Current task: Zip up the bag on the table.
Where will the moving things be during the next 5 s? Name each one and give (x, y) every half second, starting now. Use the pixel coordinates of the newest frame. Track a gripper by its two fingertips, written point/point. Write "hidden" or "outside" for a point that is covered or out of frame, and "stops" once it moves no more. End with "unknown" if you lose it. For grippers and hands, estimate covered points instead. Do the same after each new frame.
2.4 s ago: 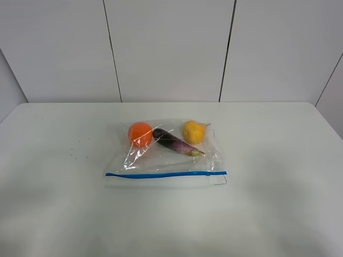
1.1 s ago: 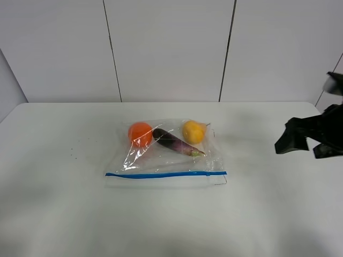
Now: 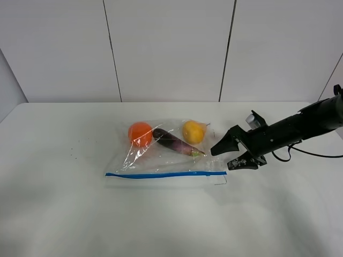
clear blue-zippered bag of produce: (166, 151) (166, 151) (166, 151) (166, 151) (166, 151) (164, 148) (162, 144) (162, 143) (162, 137) stops
right gripper: (212, 153)/(228, 167) (209, 158)/(223, 169) (208, 160)/(219, 168) (209, 161)/(216, 168) (210, 163)/(213, 167) (207, 159)/(209, 162) (204, 152)/(206, 156) (204, 150)/(205, 154) (205, 142)/(206, 146) stops

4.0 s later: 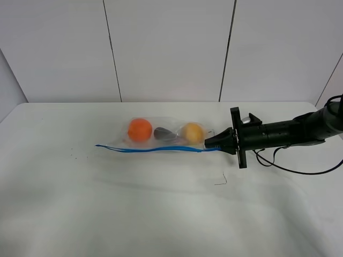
left gripper: outside outside outside outside (84, 103)/(58, 121) (140, 124)/(116, 141) (169, 131)/(153, 154) (199, 138)/(190, 167) (210, 142)/(205, 171) (207, 141)/(201, 164) (205, 145)/(202, 159)

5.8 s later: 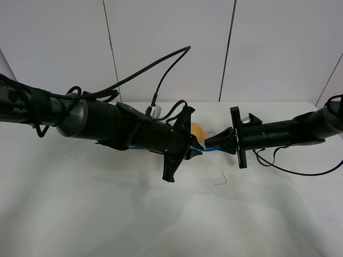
left gripper: (204, 149)/(203, 153) (201, 146)/(200, 150) (187, 137)/(185, 142) (159, 129)/(157, 133) (126, 126)/(125, 129) (110, 120)/(104, 127) (98, 112)/(85, 124) (86, 112)/(68, 122) (73, 116)/(51, 120) (47, 140)/(28, 140) (4, 192)/(0, 190)

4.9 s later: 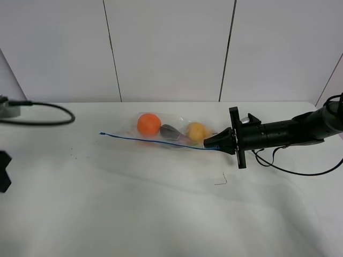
clear blue-zippered bag of produce: (164, 133) (163, 133) (163, 134) (163, 135) (163, 139) (164, 149) (165, 153) stops
right gripper: (204, 142)/(205, 146) (204, 142)/(205, 147) (204, 143)/(205, 147) (204, 143)/(205, 148) (203, 139)/(209, 156) (232, 123)/(255, 137) (268, 125)/(301, 129) (300, 158)/(332, 158) (330, 221)/(342, 221) outside outside

